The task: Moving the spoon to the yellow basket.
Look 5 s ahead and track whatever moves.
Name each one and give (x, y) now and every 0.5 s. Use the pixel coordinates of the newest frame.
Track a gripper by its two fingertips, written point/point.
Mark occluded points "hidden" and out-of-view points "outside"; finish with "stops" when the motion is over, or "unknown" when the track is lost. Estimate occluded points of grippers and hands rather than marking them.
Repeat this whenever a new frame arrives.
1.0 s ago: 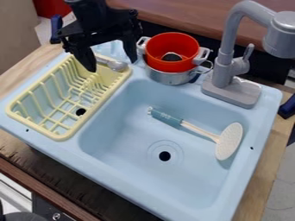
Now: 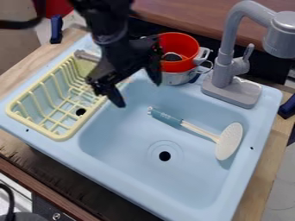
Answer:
white slotted spoon with teal handle: (202, 132) (202, 132) (202, 132) (202, 132) (202, 132) (202, 132) (201, 133) (199, 134) (193, 141) (186, 149) (175, 143)
black robot gripper: (122, 107)/(158, 84) (147, 126)/(183, 107) (174, 132)/(211, 115) (191, 131)/(228, 114) (200, 134)/(238, 118) (208, 138)/(246, 123) (208, 143)/(245, 128) (207, 148)/(243, 134) (209, 152)/(236, 142) (211, 153)/(226, 148) (202, 147)/(212, 143)

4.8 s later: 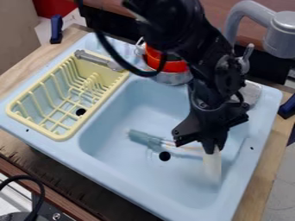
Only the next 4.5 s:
white slotted spoon with teal handle: (183, 149) (164, 134) (155, 122) (149, 100) (115, 86) (76, 71) (58, 60) (59, 64) (61, 68) (62, 72)
black robot gripper: (210, 154)/(220, 149) (191, 136)/(200, 133) (180, 121)/(189, 118) (176, 96)/(186, 91) (136, 83)/(145, 78) (92, 72)/(101, 67) (77, 64)/(84, 61) (74, 72)/(80, 68) (72, 80)/(76, 76) (70, 87)/(72, 82)

